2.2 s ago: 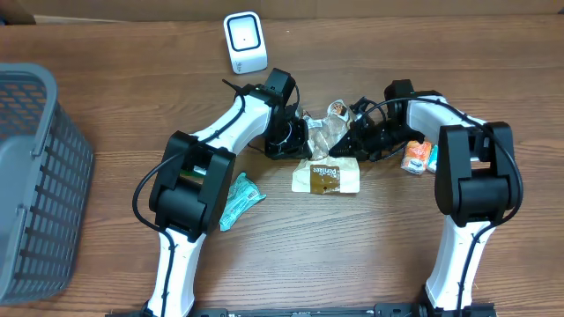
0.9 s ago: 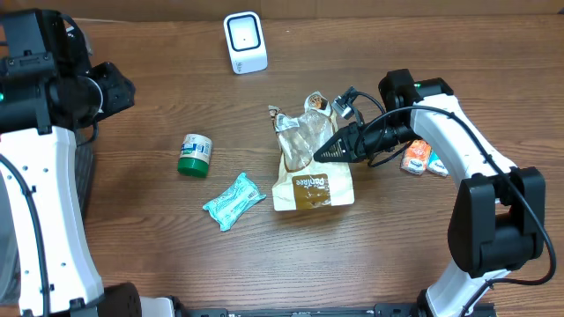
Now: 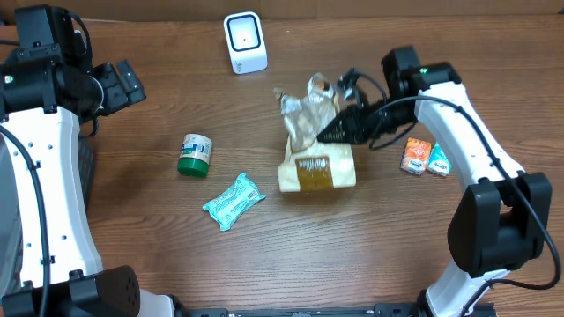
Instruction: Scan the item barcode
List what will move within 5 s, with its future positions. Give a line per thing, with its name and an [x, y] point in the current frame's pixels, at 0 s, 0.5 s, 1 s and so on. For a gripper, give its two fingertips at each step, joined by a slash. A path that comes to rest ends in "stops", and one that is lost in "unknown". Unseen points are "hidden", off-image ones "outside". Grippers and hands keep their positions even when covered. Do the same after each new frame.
beige and brown snack pouch: [315, 138] [318, 72] hidden [268, 34] [257, 42] [253, 45] [276, 64] [346, 110] [404, 144] [425, 153] [427, 151]
small teal tissue pack: [441, 158] [441, 158] [441, 158] [441, 158] [441, 158] [441, 158] [441, 158] hidden [446, 161] [456, 167] [456, 167]
robot's right gripper: [321, 136]/[321, 136] [316, 56]/[316, 56] [286, 29]/[286, 29] [265, 39]/[265, 39] [263, 41]/[263, 41] [261, 41]/[261, 41] [263, 42]/[263, 42] [372, 95]/[372, 95] [416, 136]/[416, 136] [443, 148]/[464, 166] [430, 117]/[454, 134]

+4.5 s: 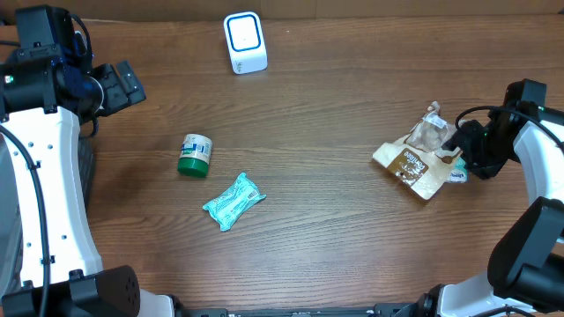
teal wipes packet: [234, 202] [234, 202] [234, 202] [234, 202] [233, 203] hidden [237, 196] [238, 188] [239, 189] [237, 188] [234, 186]
robot's right gripper: [444, 148]/[464, 165] [435, 121]/[459, 138] [315, 119]/[324, 120] [225, 177]/[225, 177] [204, 224]/[204, 224] [212, 230]/[212, 230] [255, 216]/[255, 216] [302, 180]/[302, 180] [256, 181]/[256, 181] [222, 217]/[228, 215] [261, 210]/[261, 209]

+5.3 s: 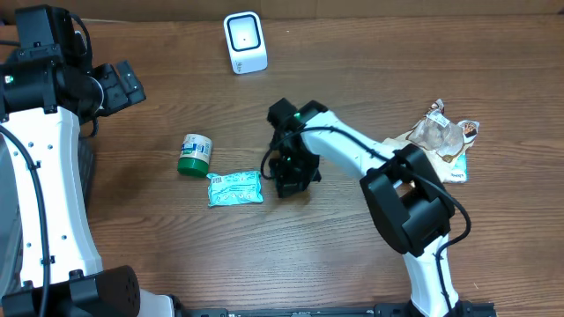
teal wipes packet: [235, 188] [235, 188] [235, 188] [259, 188] [261, 186] [259, 184] [264, 182] [269, 182] [270, 181] [268, 181] [264, 180]
robot's right gripper: [282, 197]/[283, 196] [244, 166]/[246, 166] [233, 196]/[242, 194] [252, 193]/[264, 190] [255, 175]/[258, 174] [249, 179]/[257, 177] [234, 184]/[264, 175] [271, 149]/[307, 143] [282, 167]/[310, 169] [275, 176]/[297, 180] [278, 182]/[280, 183]

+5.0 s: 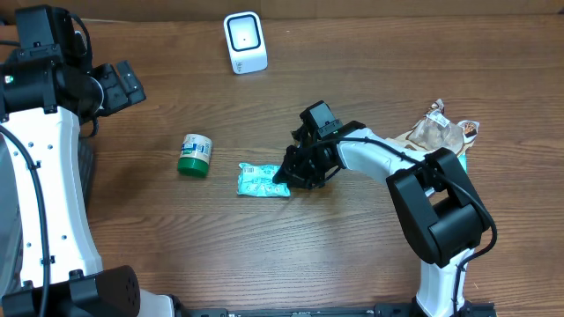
teal wipes packet: [264, 180] [277, 158] [291, 146] [302, 144] [310, 127] [304, 46] hidden hidden hidden [286, 21] [341, 34]
robot's right gripper: [278, 182]/[280, 183] [286, 174]/[286, 174] [311, 145]/[311, 145] [320, 153]/[320, 153] [329, 144]/[329, 144] [323, 44]/[323, 44] outside [275, 7]/[275, 7] [272, 12]/[272, 12] [273, 19]/[273, 19] [351, 30]/[351, 30]

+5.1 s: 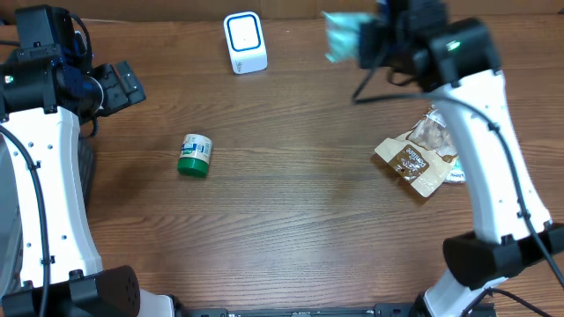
teal wipes packet: [352, 37] [397, 93] [403, 123] [406, 130] [394, 124] stops
robot's left gripper: [87, 114]/[135, 90] [87, 114]/[135, 90] [87, 114]/[135, 90] [87, 114]/[135, 90] [87, 114]/[135, 90] [87, 114]/[135, 90] [87, 114]/[135, 90] [109, 122]/[153, 101] [162, 156]/[203, 145] [163, 153]/[201, 144] [161, 136]/[162, 136]
robot's right gripper: [378, 48]/[378, 48] [418, 104]/[418, 104] [415, 129]/[415, 129] [421, 134]/[431, 138] [420, 134]/[442, 141] [365, 105]/[391, 114] [341, 110]/[368, 117] stops

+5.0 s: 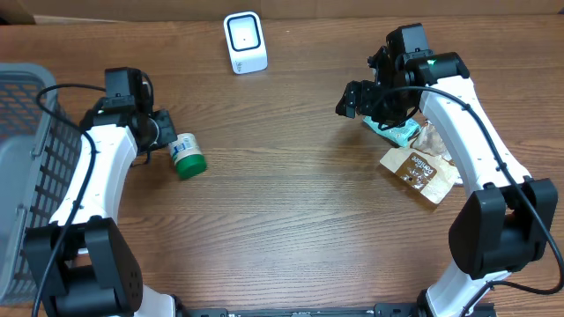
small jar with green lid: [188, 156] [199, 151] [197, 158] [212, 179] [216, 177] [214, 182] [213, 178] stops
robot's left gripper: [161, 136]/[162, 136] [169, 145]/[169, 145] [177, 128]/[177, 128] [218, 157]/[218, 157] [190, 124]/[192, 123] [130, 99]/[155, 86] [124, 105]/[153, 90] [126, 113]/[158, 97] [105, 117]/[144, 95] [98, 119]/[137, 96] [98, 119]/[137, 96]
robot's right gripper: [339, 112]/[371, 118] [339, 111]/[371, 117] [339, 109]/[370, 114] [340, 112]/[371, 118] [300, 118]/[332, 118] [206, 156]/[237, 148] [211, 174]/[240, 167] [211, 184]/[236, 158] [197, 183]/[218, 155] [200, 181]/[216, 161] [203, 181]/[218, 163]

